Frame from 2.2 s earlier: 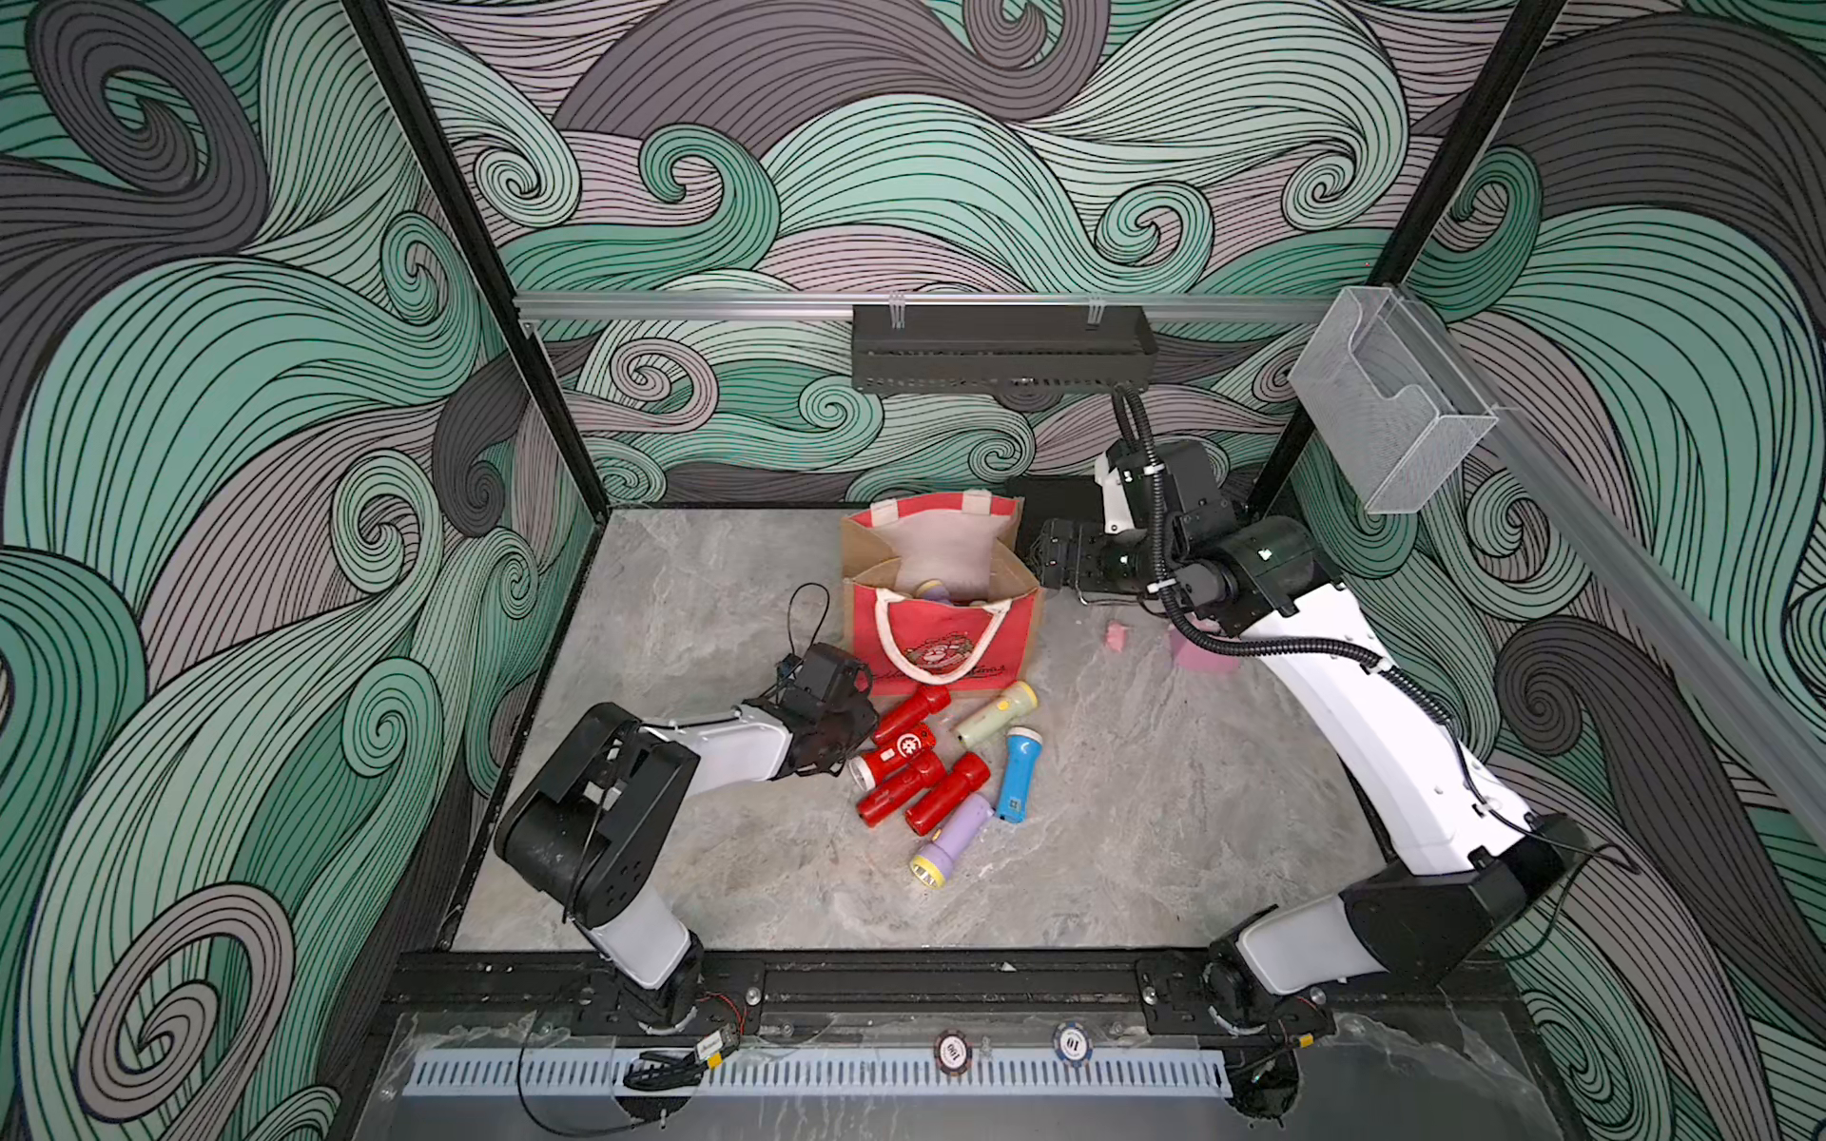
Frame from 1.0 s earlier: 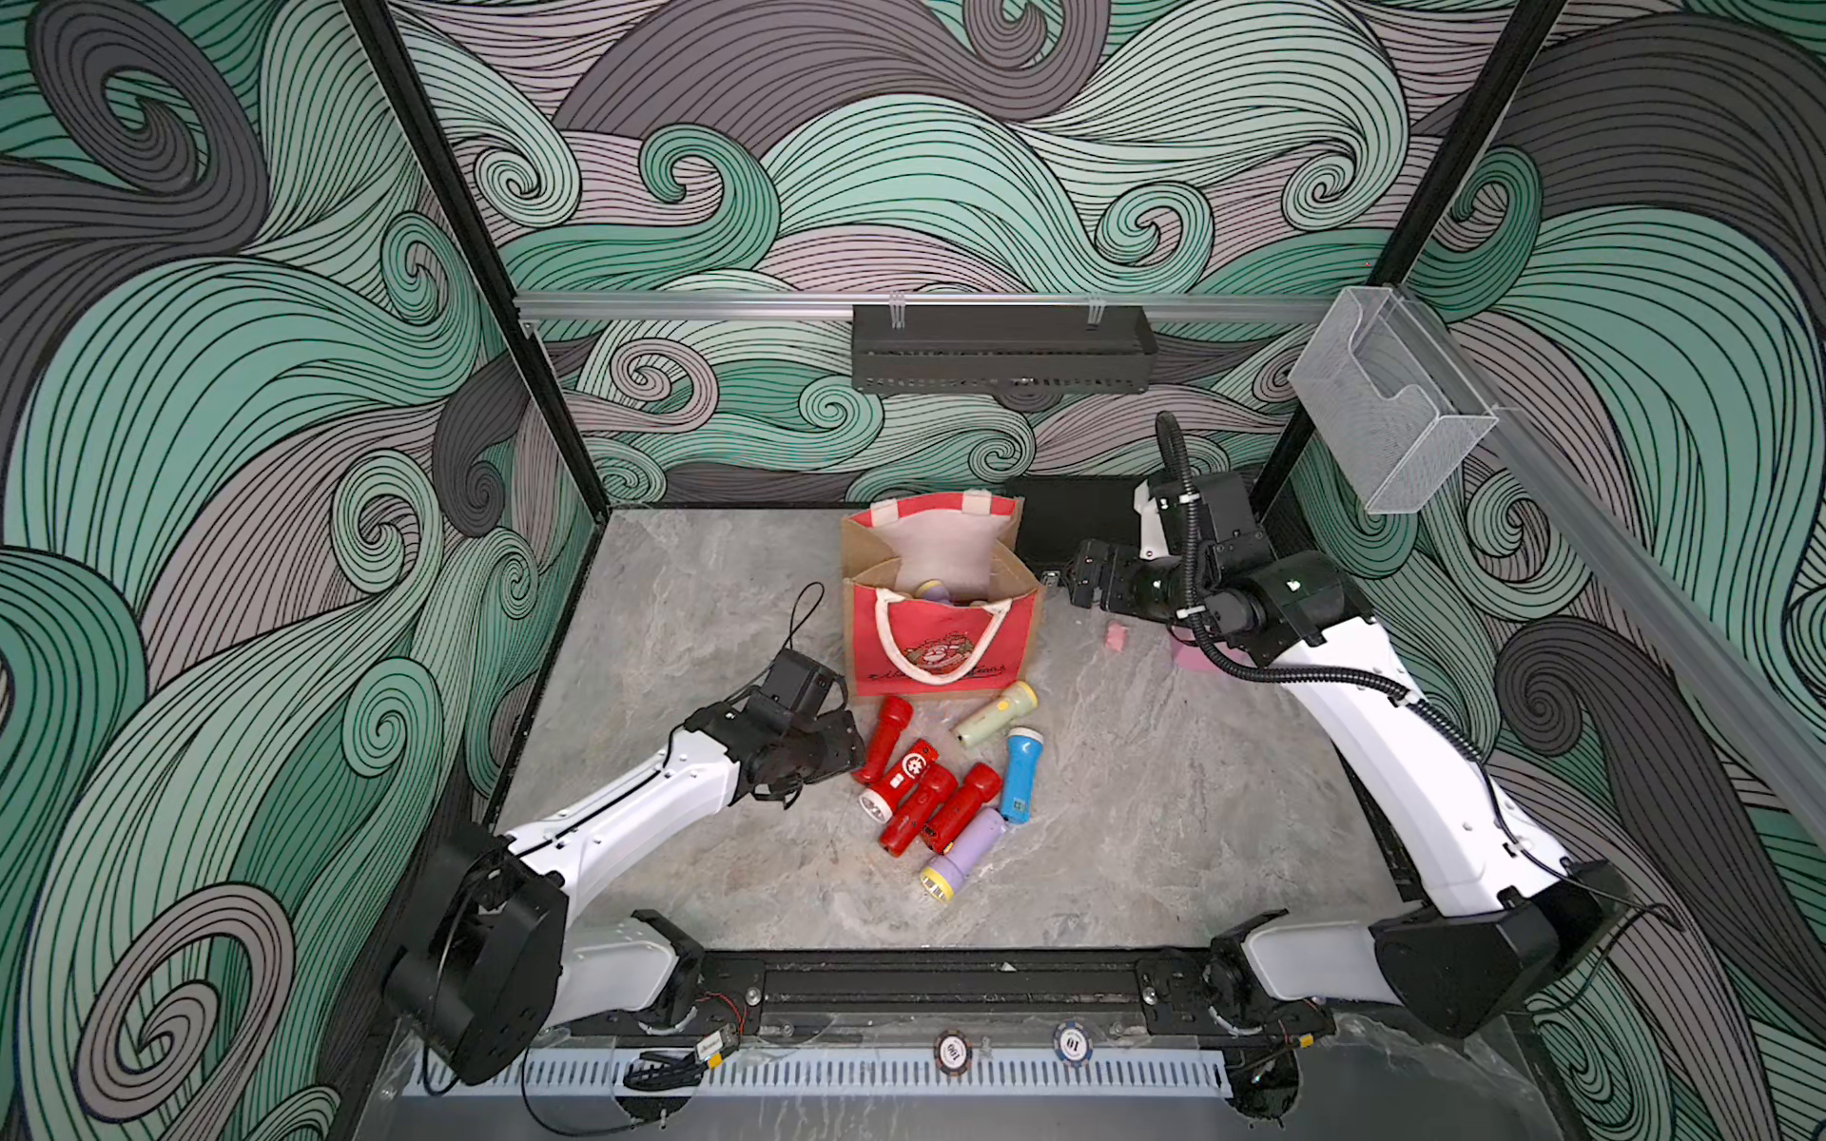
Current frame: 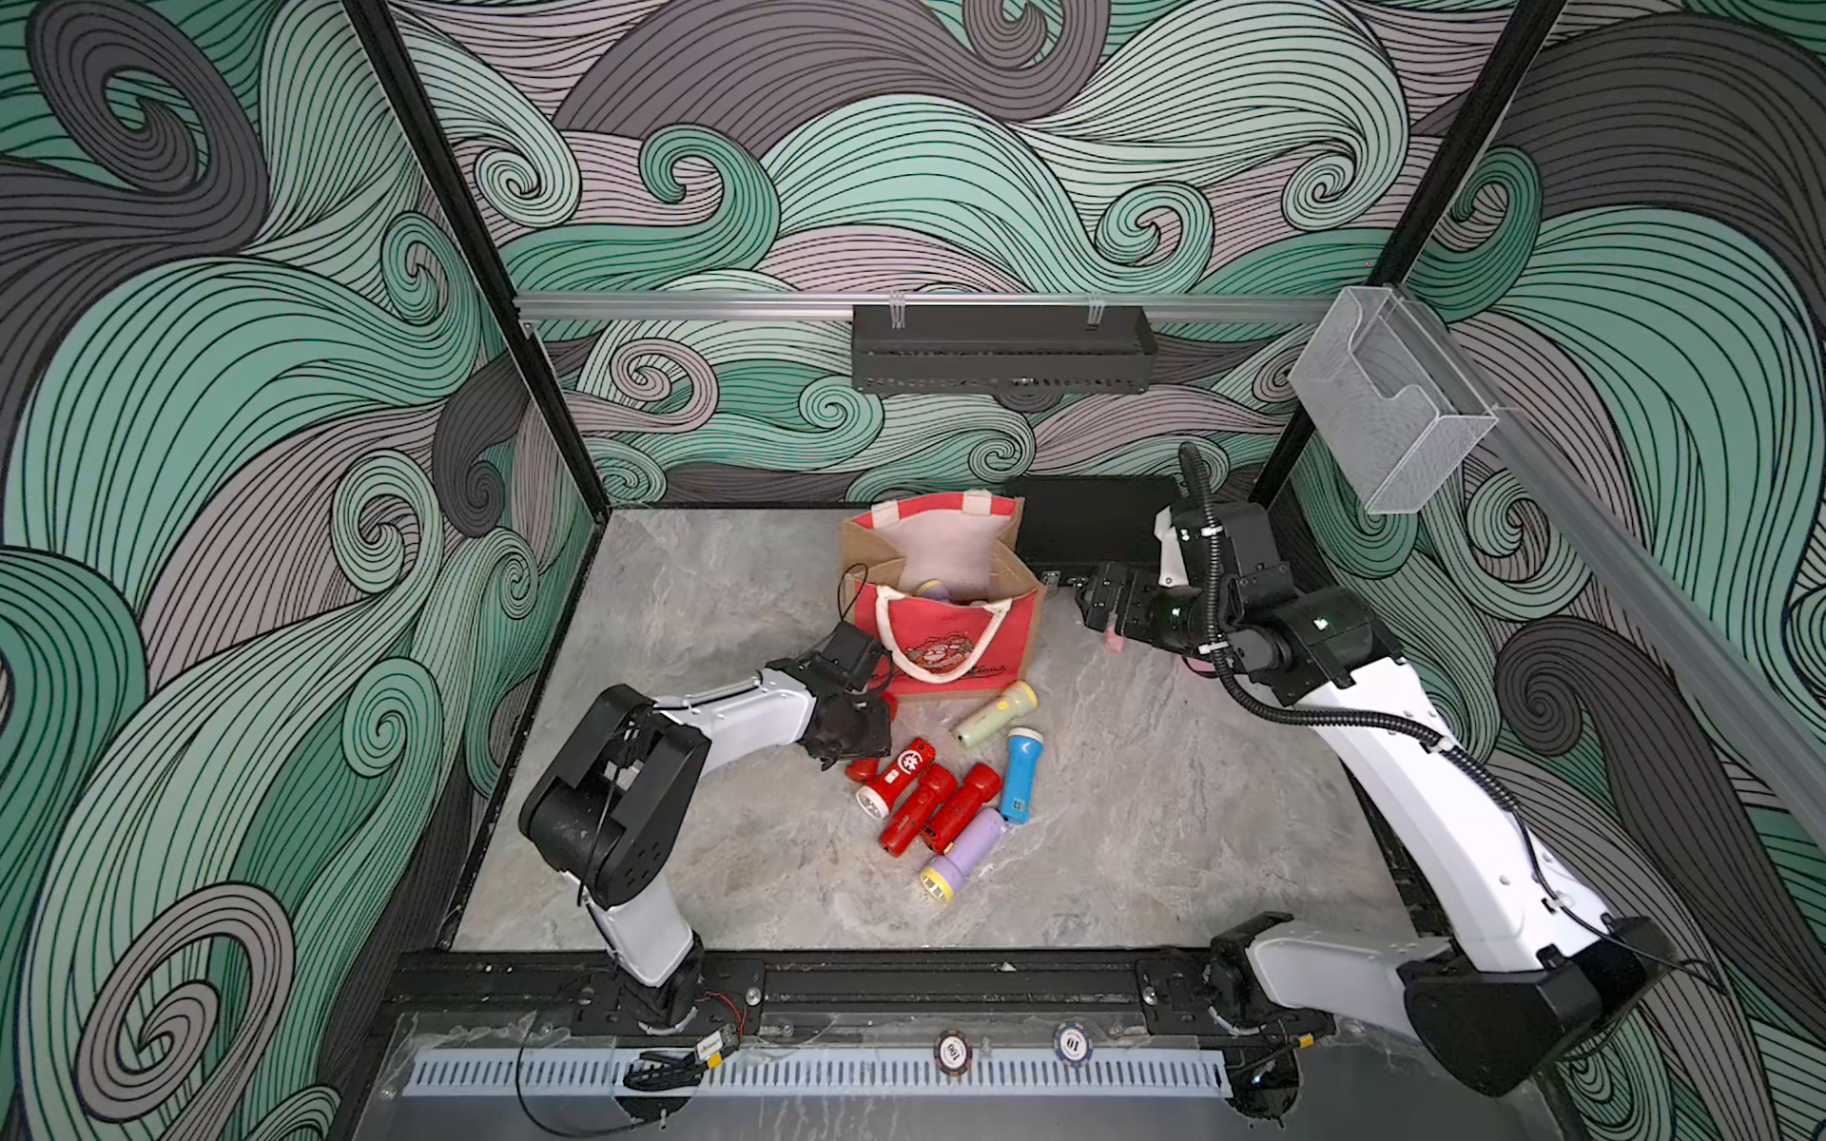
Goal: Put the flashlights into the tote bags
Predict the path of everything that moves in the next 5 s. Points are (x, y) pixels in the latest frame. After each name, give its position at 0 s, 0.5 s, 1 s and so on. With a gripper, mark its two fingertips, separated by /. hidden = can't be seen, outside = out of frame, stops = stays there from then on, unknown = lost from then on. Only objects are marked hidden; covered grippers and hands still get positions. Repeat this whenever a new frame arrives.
red flashlight: (870, 736) (834, 754) (814, 698) (849, 617) (909, 557) (943, 547) hidden hidden hidden hidden hidden
robot's left gripper: (857, 748)/(890, 745) (811, 774)/(836, 768) (801, 703)/(828, 695) (818, 608)/(847, 600) (904, 549)/(932, 544) (937, 551)/(963, 550) (937, 587)/(963, 587) (941, 599)/(965, 599) (942, 599)/(967, 601) (943, 598)/(967, 600) (932, 608)/(956, 609)
robot's right gripper: (1079, 596)/(1152, 618) (1080, 593)/(1153, 616) (1075, 568)/(1147, 592) (1066, 547)/(1137, 570) (1070, 556)/(1141, 578) (1072, 571)/(1145, 591) (1073, 576)/(1147, 594) (1084, 588)/(1159, 606) (1095, 596)/(1171, 616) stops

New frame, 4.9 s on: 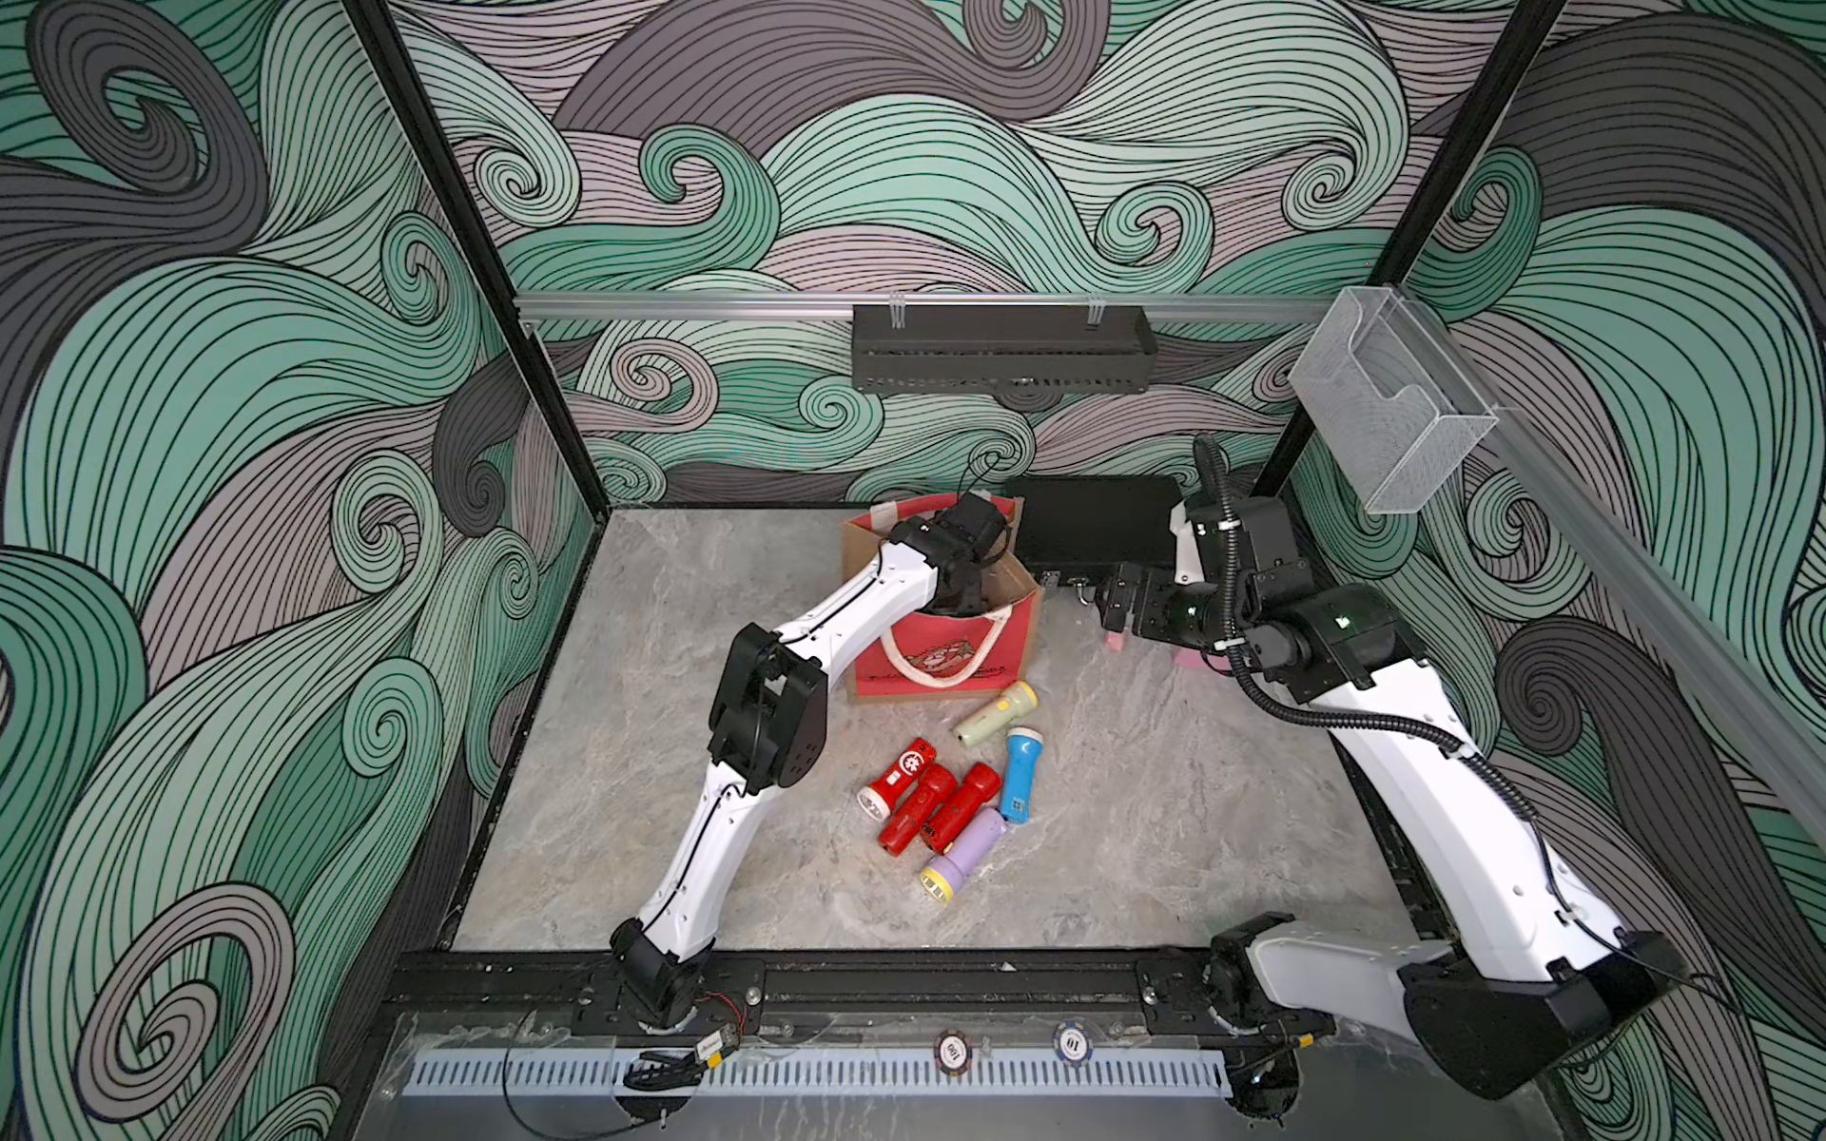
blue flashlight: (1019, 773) (1019, 773) (1019, 773) (1019, 773) (1019, 773) (1019, 773) (1030, 779) (1049, 788) (1073, 767) (1058, 686) (1008, 583)
robot's left gripper: (932, 609)/(956, 610) (924, 592)/(969, 593) (902, 535)/(979, 533) (842, 620)/(918, 624) (808, 654)/(886, 659) (791, 658)/(870, 660) (778, 666)/(857, 665) (783, 668)/(860, 662) (793, 647)/(867, 637) (775, 649)/(851, 636) (766, 671)/(842, 656)
robot's right gripper: (1098, 595)/(1175, 613) (1106, 607)/(1184, 628) (1085, 696)/(1164, 717) (1034, 764)/(1107, 787) (1018, 762)/(1080, 799) (996, 757)/(1050, 788) (1020, 777)/(1050, 793) (1039, 790)/(1062, 801) (1055, 772)/(1080, 779) (1071, 678)/(1099, 680) (993, 574)/(1020, 572)

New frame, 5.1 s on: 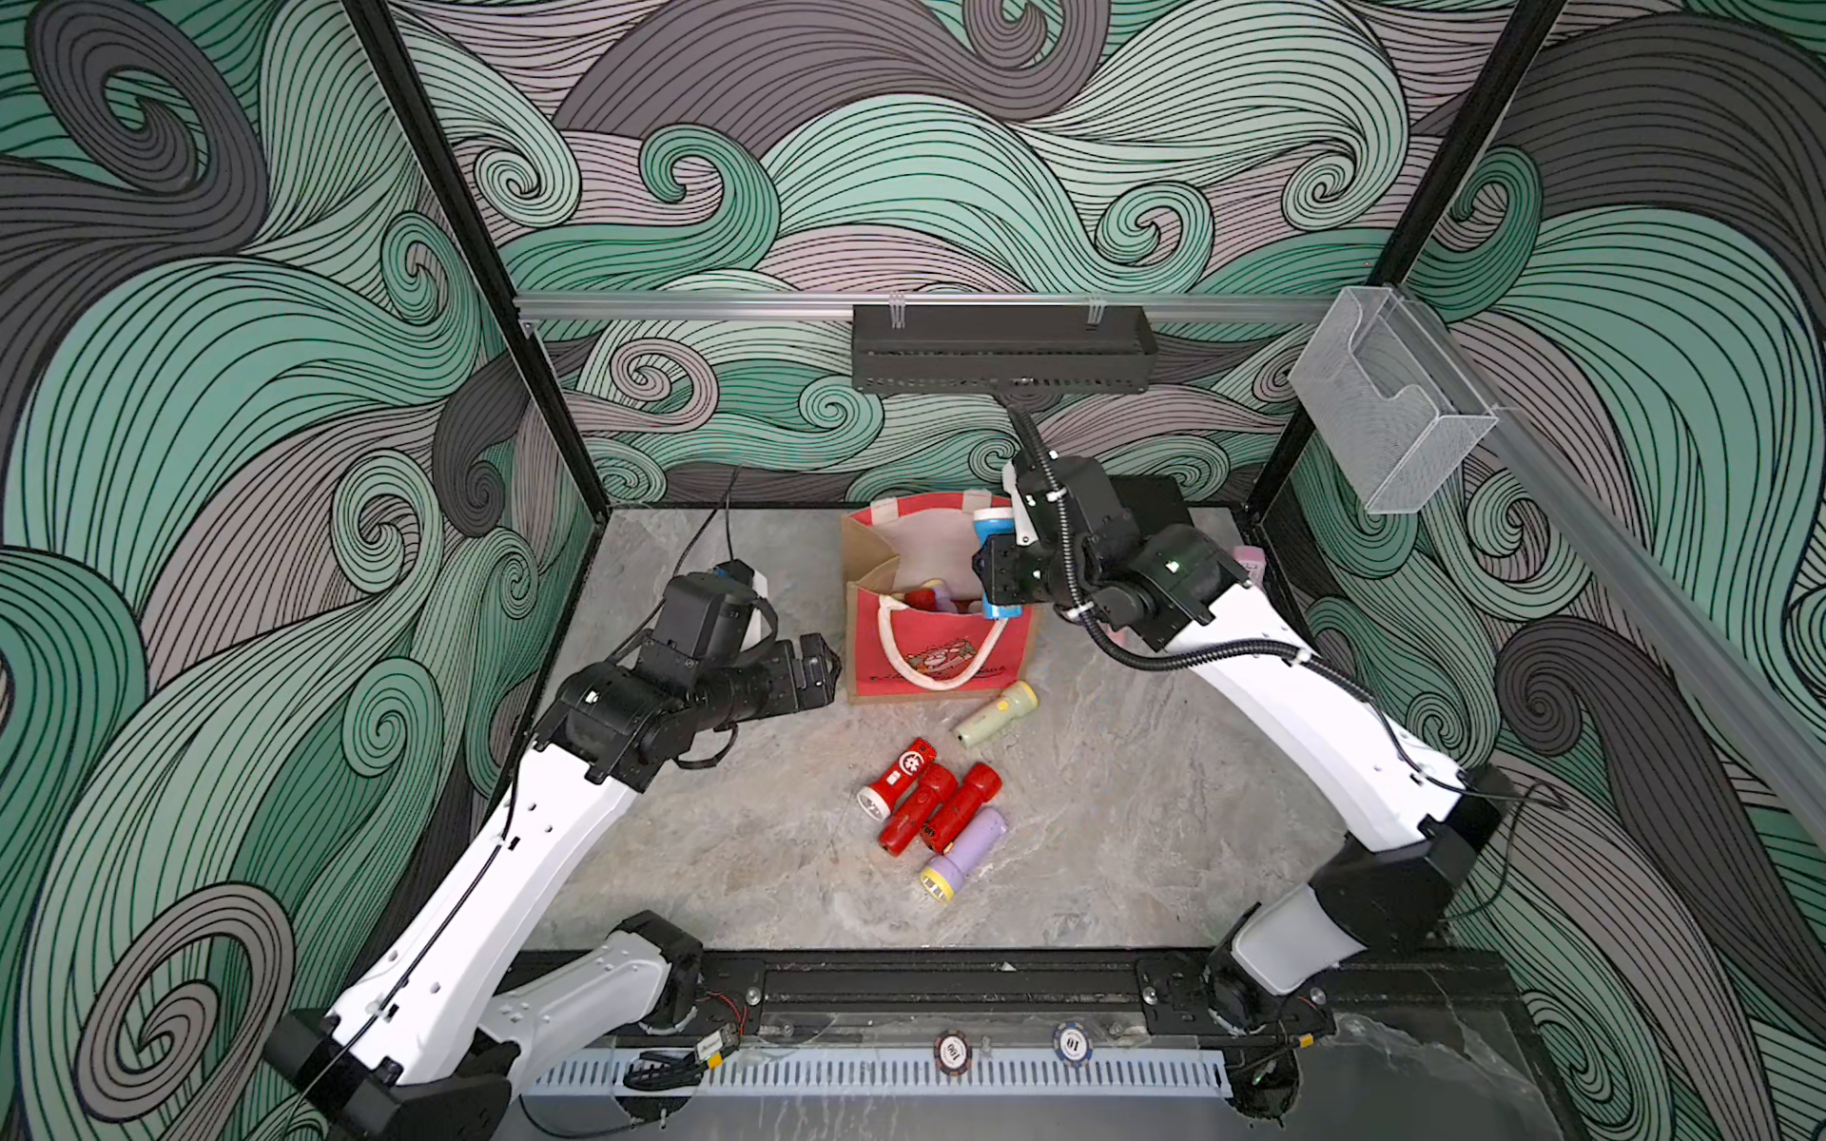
blue flashlight: (999, 562) (949, 549) (944, 562) hidden hidden (970, 602) stops
robot's left gripper: (763, 680)/(838, 664) (757, 704)/(832, 688) (759, 707)/(832, 689) (756, 719)/(829, 700) (750, 752)/(823, 736) (771, 754)/(842, 742) (822, 774)/(886, 778) (836, 775)/(898, 788) (857, 775)/(913, 787) (855, 778)/(900, 785) (831, 804)/(866, 808)
robot's right gripper: (977, 562)/(1004, 561) (927, 544)/(953, 542) (930, 568)/(954, 567) (933, 607)/(955, 605) (926, 602)/(955, 599) (912, 543)/(982, 539) (980, 565)/(1058, 567) (1024, 625)/(1108, 638) (1052, 645)/(1130, 666) (1075, 633)/(1149, 657) (1080, 631)/(1153, 657)

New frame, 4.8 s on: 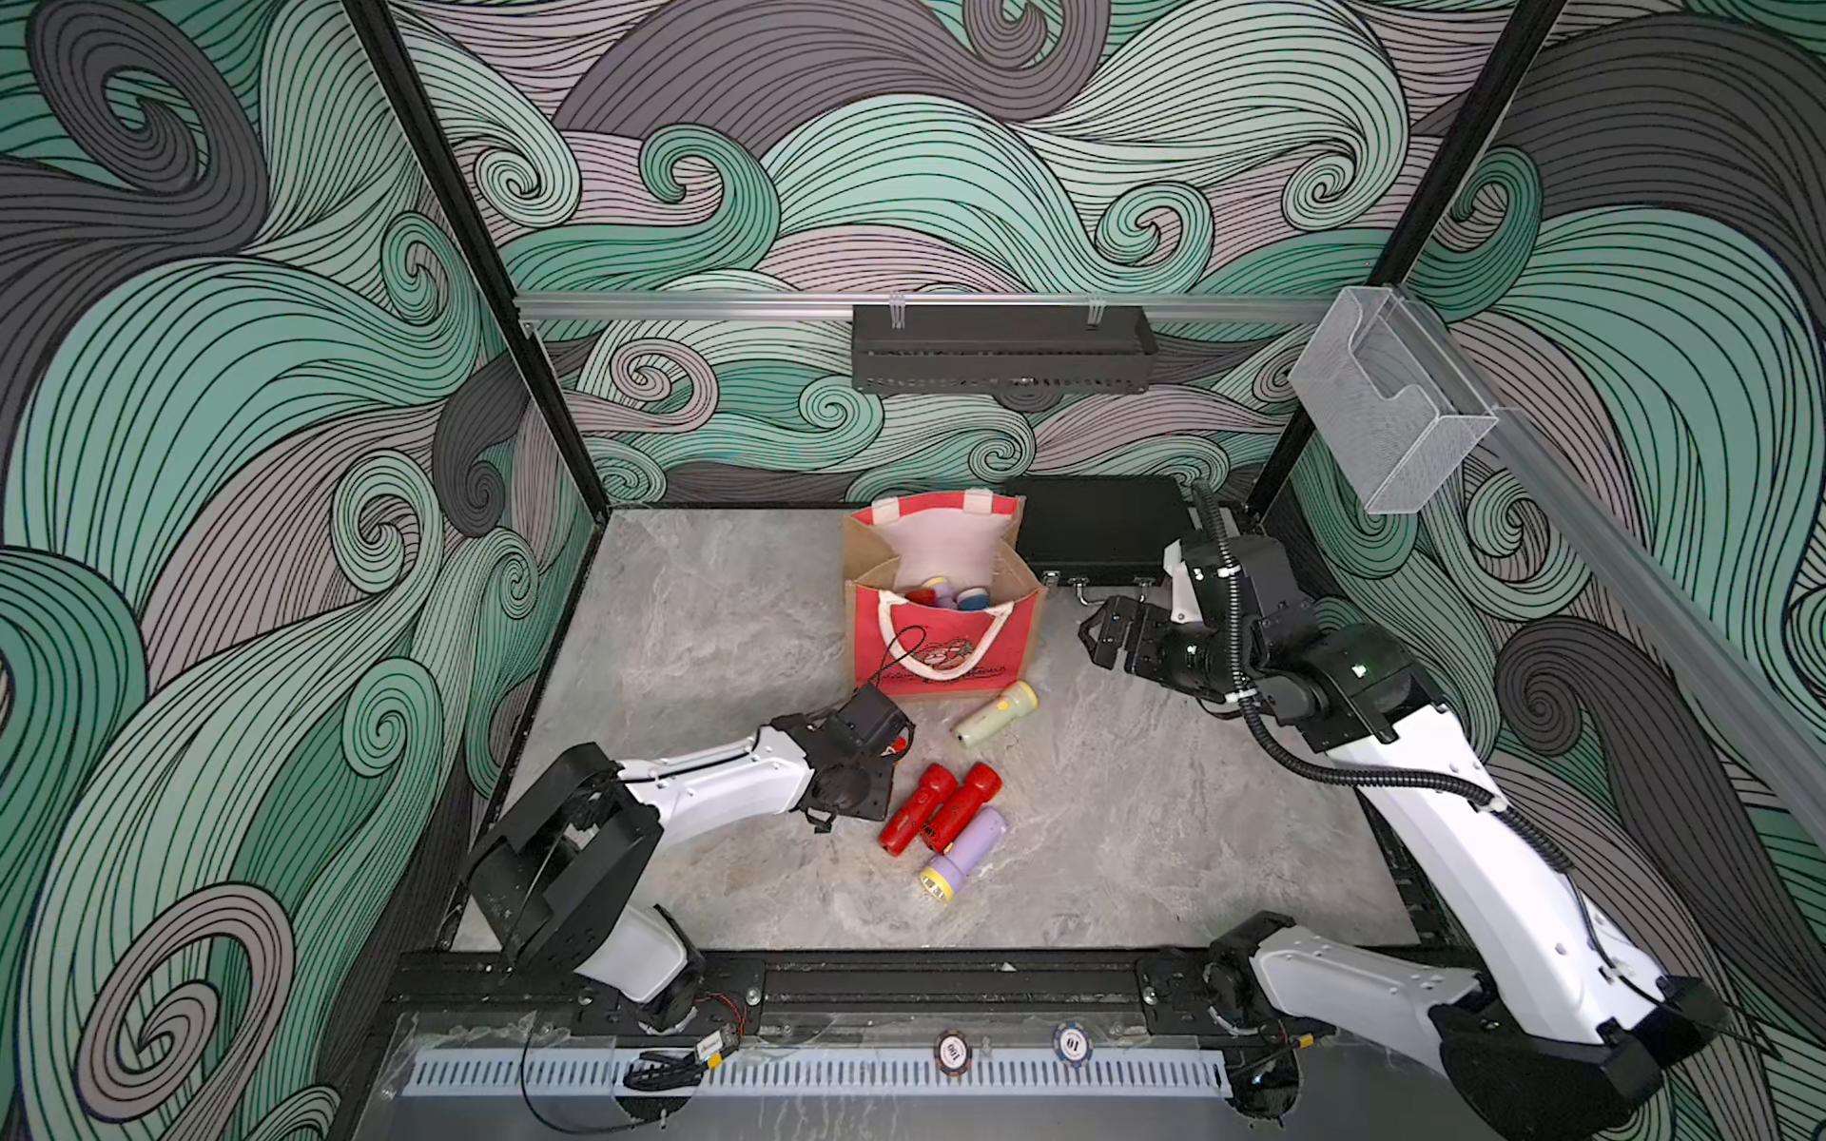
red flashlight with white head and logo: (873, 776) hidden (847, 790) (850, 793) (807, 804) hidden (967, 528) (956, 553) hidden hidden hidden
robot's left gripper: (847, 793)/(881, 798) (814, 813)/(849, 816) (813, 798)/(864, 802) (824, 803)/(850, 805) (789, 810)/(816, 807) (856, 630)/(886, 630) (952, 539)/(979, 537) (937, 570)/(961, 568) (927, 586)/(950, 585) (942, 578)/(967, 580) (936, 601)/(960, 603)

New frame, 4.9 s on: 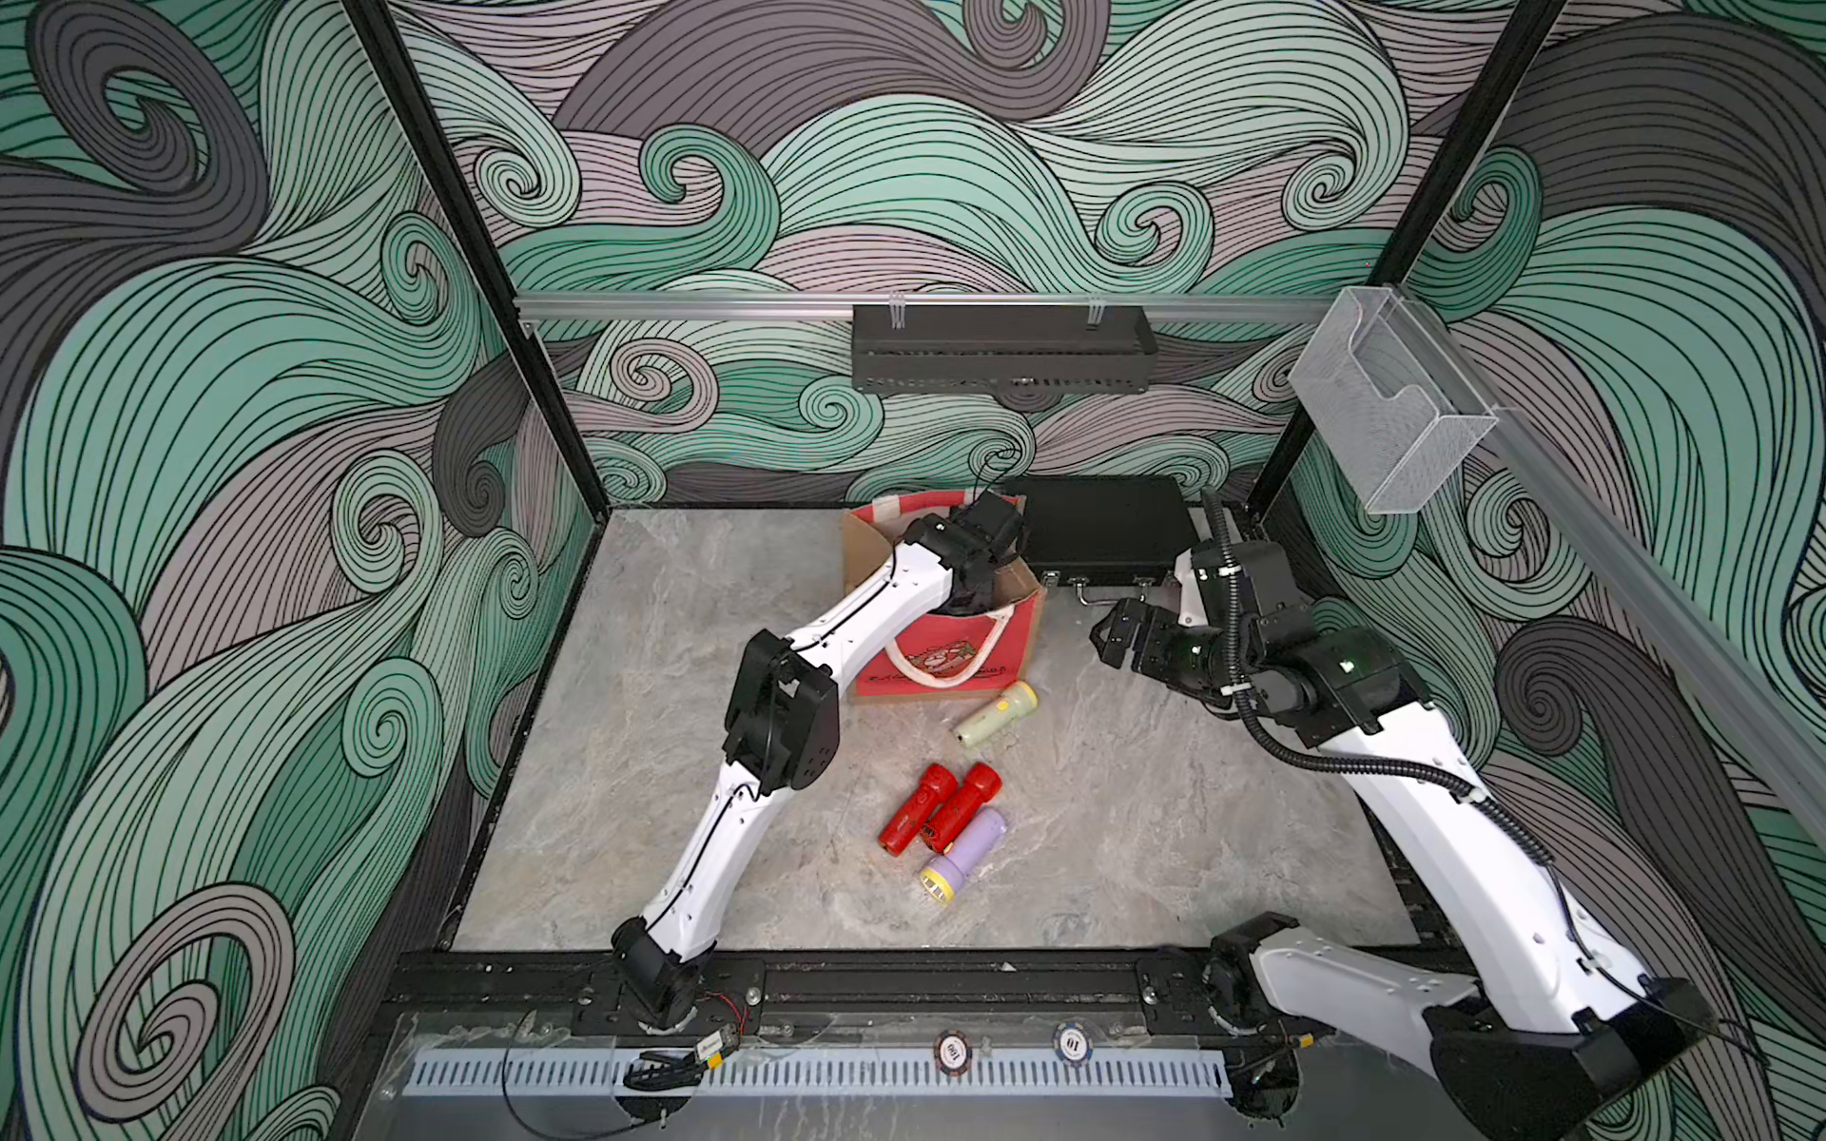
pale yellow-green flashlight: (996, 713) (996, 713) (996, 713) (996, 713) (999, 716) (1004, 720) (1009, 724) (1073, 760) (1115, 800) (1124, 804) (1134, 780)
robot's left gripper: (937, 601)/(960, 604) (926, 598)/(966, 601) (907, 532)/(978, 530) (859, 592)/(937, 587) (815, 598)/(892, 587) (797, 611)/(873, 597) (770, 616)/(846, 599) (768, 630)/(844, 615) (777, 633)/(852, 619) (775, 648)/(849, 634) (776, 648)/(853, 634)
robot's right gripper: (1094, 634)/(1165, 664) (1093, 649)/(1164, 680) (1089, 671)/(1158, 707) (1036, 705)/(1094, 748) (1000, 694)/(1038, 741) (993, 696)/(1022, 738) (1000, 712)/(1015, 731) (1077, 755)/(1094, 775) (1105, 790)/(1127, 808) (1101, 794)/(1136, 818) (1116, 790)/(1139, 805)

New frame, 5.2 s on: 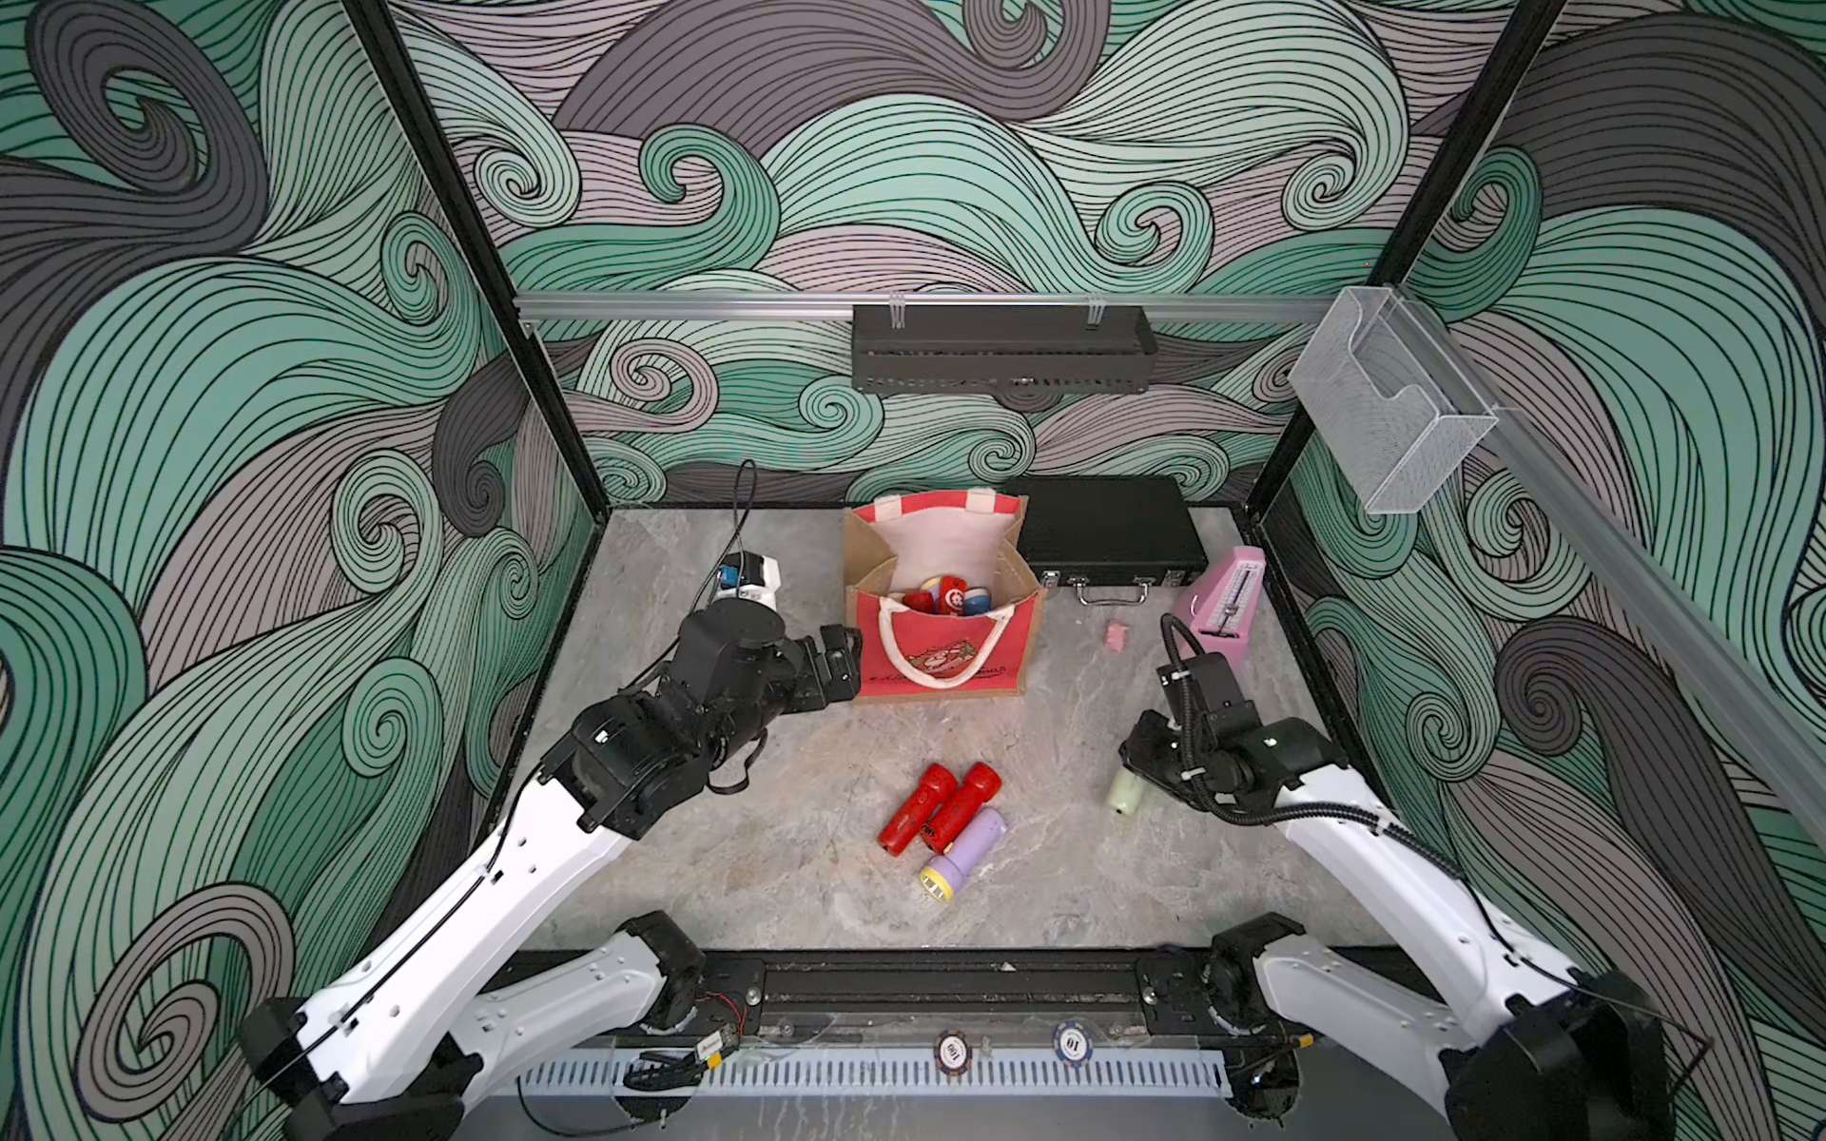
pale yellow-green flashlight: (1138, 770) (1096, 648) (1018, 544) (980, 503) (937, 520) (913, 537) (908, 547) (912, 558) (923, 552) (939, 568) hidden
robot's left gripper: (782, 649)/(859, 637) (789, 683)/(864, 675) (774, 708)/(851, 696) (780, 736)/(855, 717) (764, 756)/(838, 728) (746, 777)/(823, 749) (742, 778)/(818, 748) (734, 788)/(811, 757) (745, 777)/(822, 754) stops
robot's right gripper: (1123, 750)/(1147, 764) (1074, 608)/(1101, 613) (996, 532)/(1022, 531) (960, 498)/(985, 494) (917, 518)/(940, 511) (897, 534)/(919, 527) (888, 544)/(910, 537) (893, 558)/(915, 553) (907, 543)/(930, 540) (922, 566)/(943, 566) (915, 586)/(936, 587)

